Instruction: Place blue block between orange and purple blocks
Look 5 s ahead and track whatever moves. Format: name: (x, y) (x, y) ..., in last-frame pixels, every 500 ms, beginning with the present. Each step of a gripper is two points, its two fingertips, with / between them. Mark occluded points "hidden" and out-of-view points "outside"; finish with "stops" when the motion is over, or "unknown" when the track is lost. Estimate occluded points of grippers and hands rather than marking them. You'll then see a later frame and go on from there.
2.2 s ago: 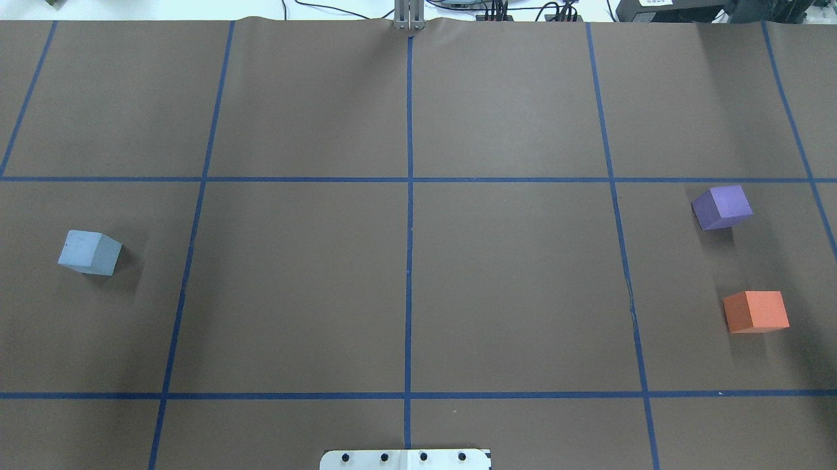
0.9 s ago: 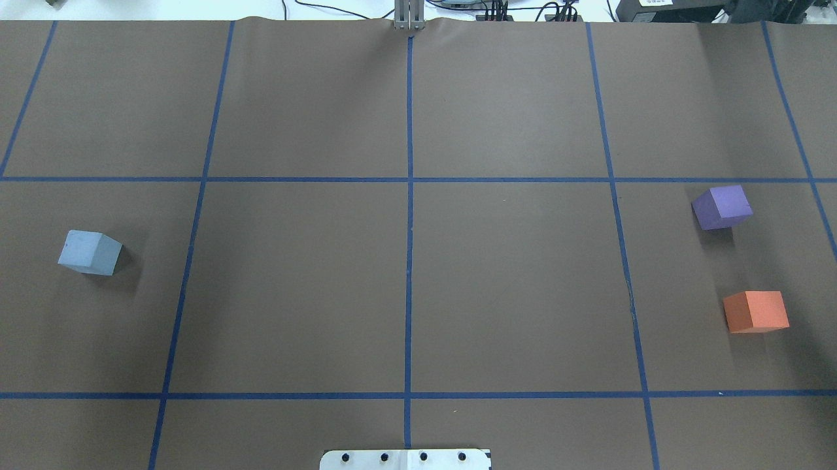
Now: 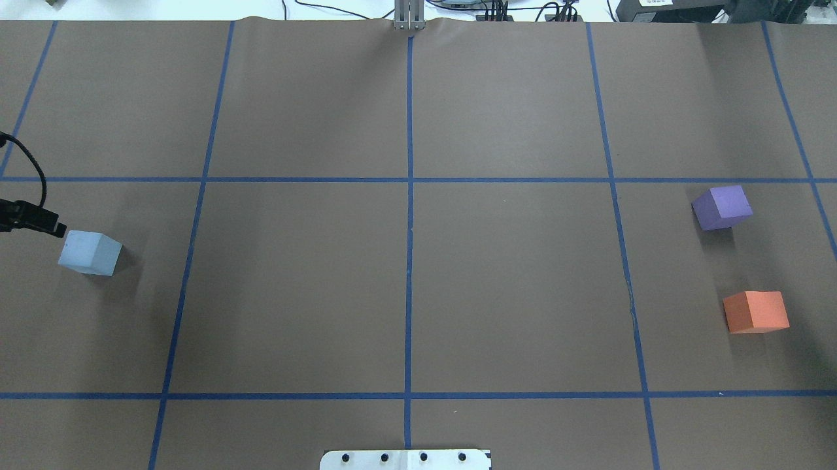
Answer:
light blue block: (90, 253) (90, 253) (90, 253) (102, 253) (187, 230) (345, 230) (379, 241) (400, 252) (407, 255) stops
robot's left gripper: (5, 225)/(54, 232) (46, 241)/(95, 248) (58, 249)/(101, 256) (92, 248)/(118, 252) (189, 216)/(217, 215) (326, 229)/(354, 227) (389, 252)/(417, 249) (383, 251)/(430, 248) (314, 202)/(368, 202) (119, 157)/(173, 169) outside
robot's right gripper: outside outside outside outside outside outside outside outside (807, 190)/outside (668, 172)/(715, 163) (522, 207)/(574, 201)

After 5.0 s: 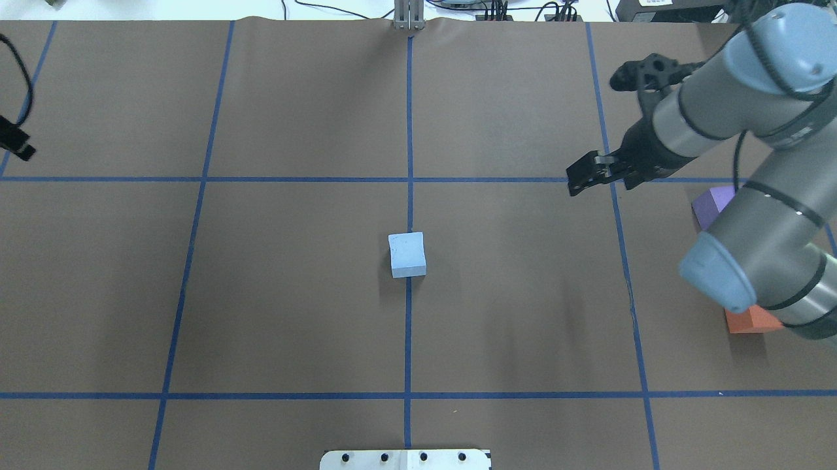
light blue block: (407, 255) (407, 255) (407, 255) (407, 254) (432, 240) (469, 223) (587, 193) (659, 212) (731, 231) (740, 250) (734, 258)
robot's right gripper: (522, 207)/(574, 201) (412, 240)/(466, 233) (378, 256)/(427, 250) (385, 262)/(428, 256) (393, 260)/(422, 257) (444, 225)/(474, 223) (569, 196)/(601, 190) (708, 218)/(739, 211) (748, 241)/(777, 239) (719, 254)/(747, 254) (714, 264)/(742, 262)

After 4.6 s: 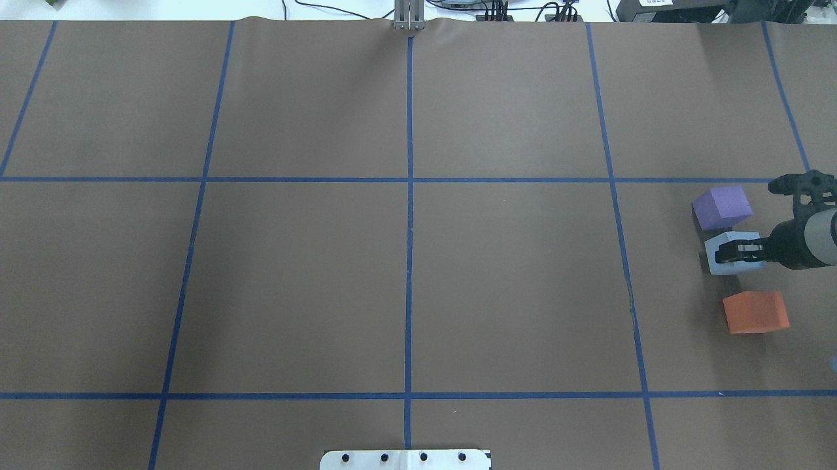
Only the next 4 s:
robot's right gripper: (715, 257)/(742, 257) (715, 264)/(742, 263) (718, 262)/(753, 259) (775, 237)/(819, 232) outside outside stops

